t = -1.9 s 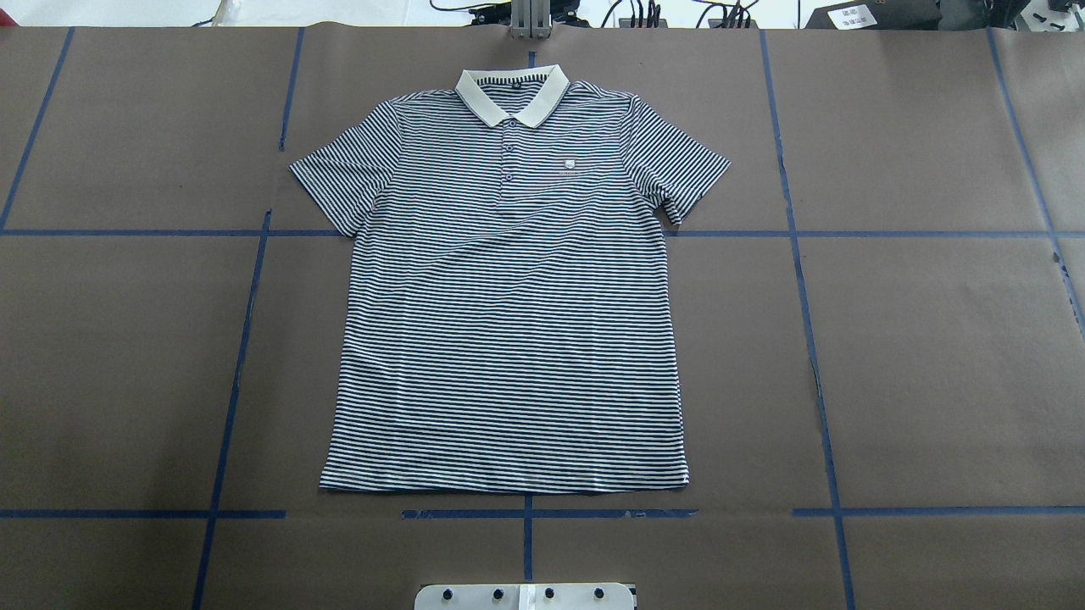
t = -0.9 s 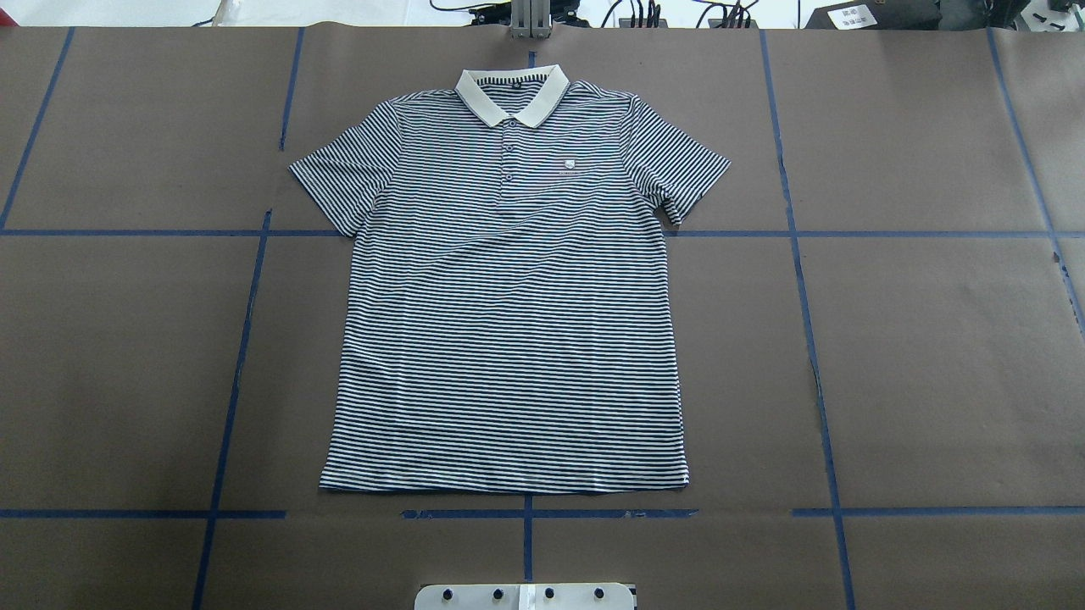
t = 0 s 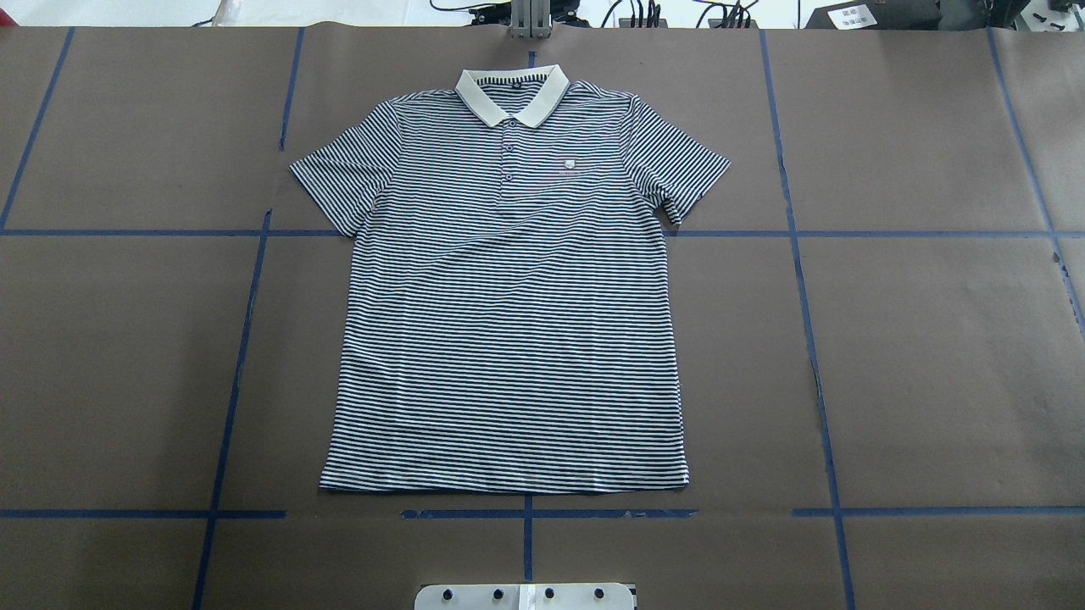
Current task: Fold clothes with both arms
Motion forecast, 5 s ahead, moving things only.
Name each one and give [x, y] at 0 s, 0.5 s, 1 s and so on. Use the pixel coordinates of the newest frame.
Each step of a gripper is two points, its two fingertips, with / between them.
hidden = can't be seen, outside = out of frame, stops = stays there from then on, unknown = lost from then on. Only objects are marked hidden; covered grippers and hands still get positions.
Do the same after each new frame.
robot's right gripper: outside outside [1060, 160]/outside [933, 104]/[992, 101] [791, 108]/[848, 111] [731, 121]/[778, 123] [718, 146]/[758, 147] [714, 162]/[749, 163] [710, 160]/[744, 160] stops

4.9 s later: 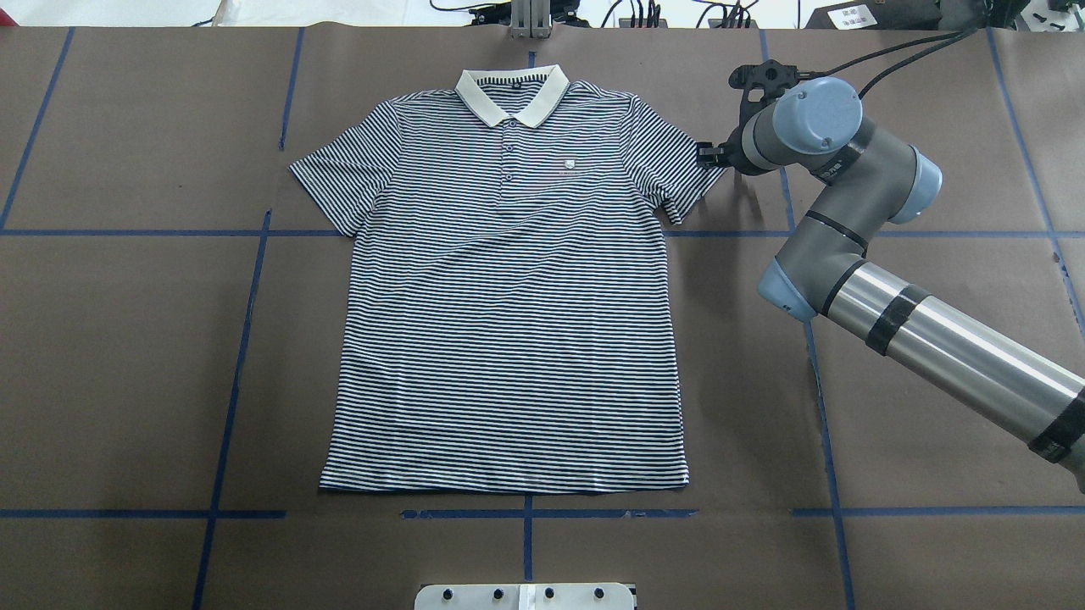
robot's left gripper: outside outside outside outside outside outside [56, 63]/[104, 98] [196, 70]/[247, 82] [249, 102]/[298, 104] [282, 150]/[323, 150] [284, 161]/[323, 161]
robot's right gripper: [708, 164]/[739, 164] [715, 165]/[728, 165] [709, 154]/[711, 154] [643, 137]/[644, 137] [594, 139]/[596, 139] [568, 139]/[588, 142] [597, 84]/[659, 85] [739, 68]/[800, 60] [768, 69]/[829, 61] [772, 73]/[833, 65] [775, 77]/[836, 68]

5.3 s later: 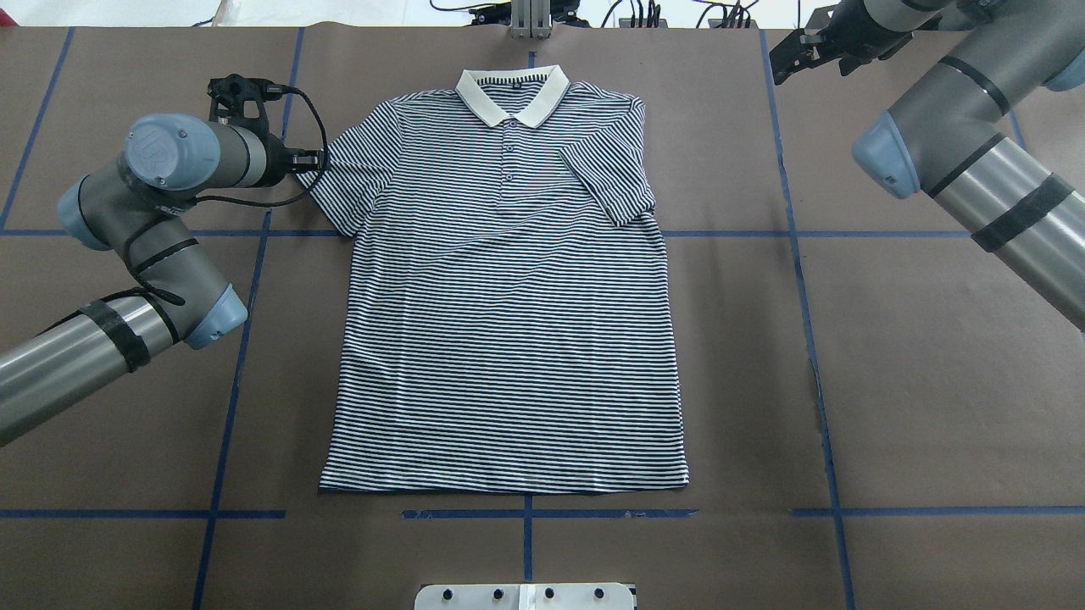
robot's left gripper: [287, 164]/[325, 165] [291, 167]/[324, 168] [311, 166]/[312, 166] [341, 145]/[342, 145] [410, 146]/[411, 146] [450, 157]/[453, 157] [433, 160]/[484, 166] [377, 197]/[436, 206] [332, 315]/[392, 318] [306, 422]/[364, 419] [308, 455]/[351, 452]
robot's right gripper: [777, 79]/[838, 70] [778, 80]/[840, 72] [778, 80]/[839, 71] [778, 80]/[839, 72] [778, 80]/[839, 72] [776, 84]/[837, 76] [750, 92]/[812, 87] [660, 209]/[724, 216] [620, 372]/[687, 383] [615, 405]/[683, 416] [614, 405]/[683, 415]

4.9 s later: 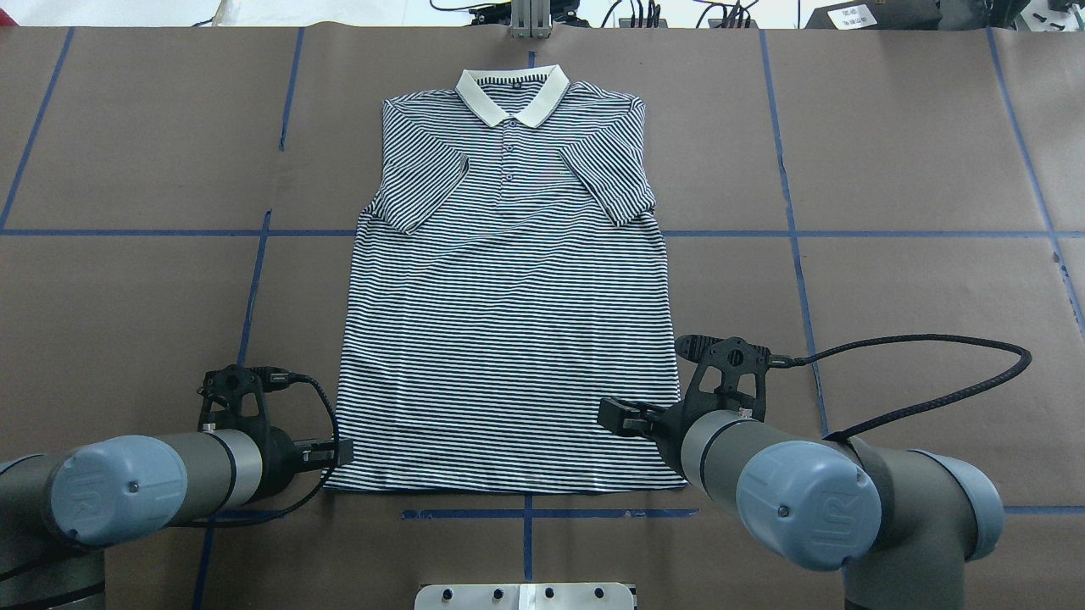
robot's left gripper: [307, 449]/[352, 446] [319, 471]/[351, 469] [323, 476]/[353, 474] [323, 476]/[350, 474] [322, 476]/[348, 474] [323, 476]/[344, 475] [331, 477]/[337, 476] [339, 476]/[340, 476] [349, 475]/[350, 475] stops
robot's right gripper: [614, 405]/[683, 415] [615, 404]/[683, 414] [615, 403]/[683, 413] [615, 402]/[683, 413] [614, 403]/[682, 413] [614, 402]/[682, 412] [614, 403]/[683, 413] [623, 426]/[673, 435] [654, 442]/[692, 448] [656, 449]/[693, 455] [657, 456]/[690, 461]

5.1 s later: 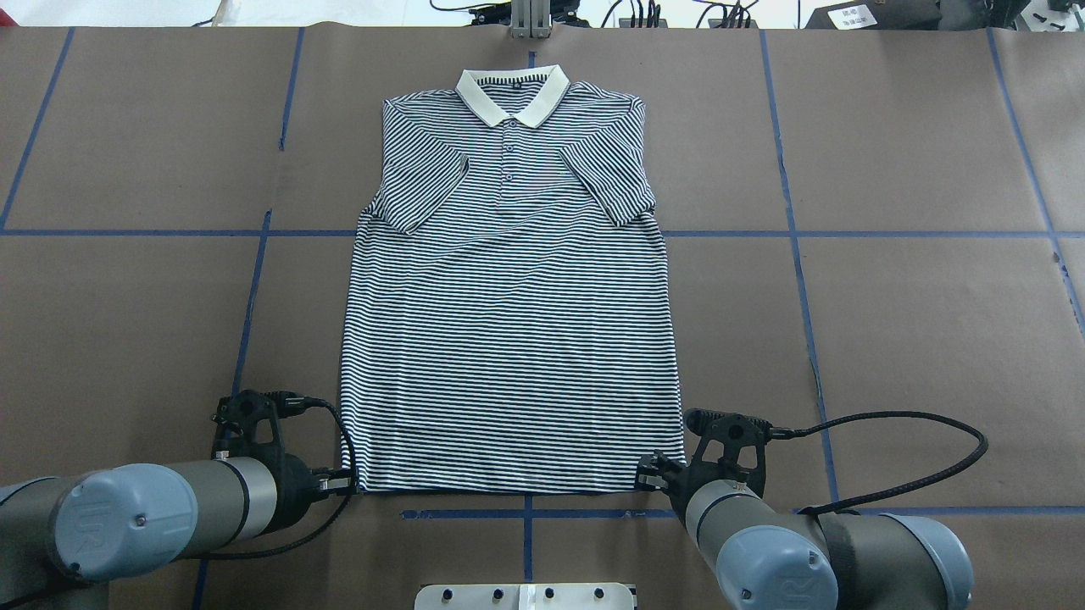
striped polo shirt: [512, 293] [512, 293] [512, 293] [512, 293] [512, 293] [512, 293] [514, 295] [525, 308] [542, 348] [529, 274] [527, 260]
robot's left gripper: [348, 476]/[349, 475] [348, 476]/[349, 476] [348, 476]/[349, 476] [350, 476]/[351, 476] [351, 477]/[352, 477] [351, 477]/[352, 477] [353, 477]/[354, 477] [357, 493]/[358, 493] [358, 480]/[359, 480] [340, 284]/[341, 284] [337, 181]/[338, 181]
robot's right gripper: [657, 456]/[691, 461] [659, 457]/[688, 462] [673, 457]/[673, 457] [690, 456]/[690, 456] [663, 469]/[702, 474] [664, 471]/[695, 474] [677, 469]/[679, 469] [716, 461]/[717, 462] [777, 459]/[778, 460] [741, 306]/[742, 306] [726, 188]/[727, 188]

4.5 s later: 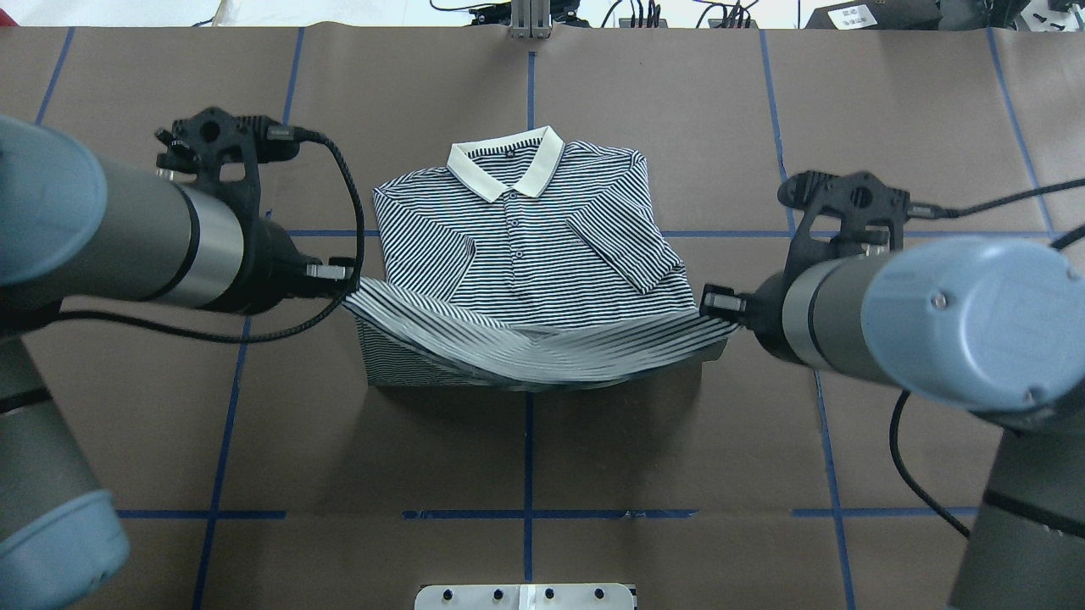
striped polo shirt: [529, 274] [527, 261] [525, 250] stops
robot's left gripper: [341, 292]/[342, 292] [337, 184]/[338, 184] [340, 155]/[341, 155] [344, 158]/[345, 158] [349, 180]/[357, 180] [328, 210]/[383, 215] [356, 302]/[406, 302] [368, 326]/[402, 324] [369, 337]/[403, 335] [373, 343]/[403, 341] [378, 343]/[401, 342]
robot's right gripper: [741, 314]/[742, 315] [728, 191]/[729, 191] [682, 144]/[684, 144] [660, 140]/[662, 140] [652, 149]/[670, 152] [651, 126]/[708, 130] [677, 124]/[737, 125] [679, 125]/[739, 125] stops

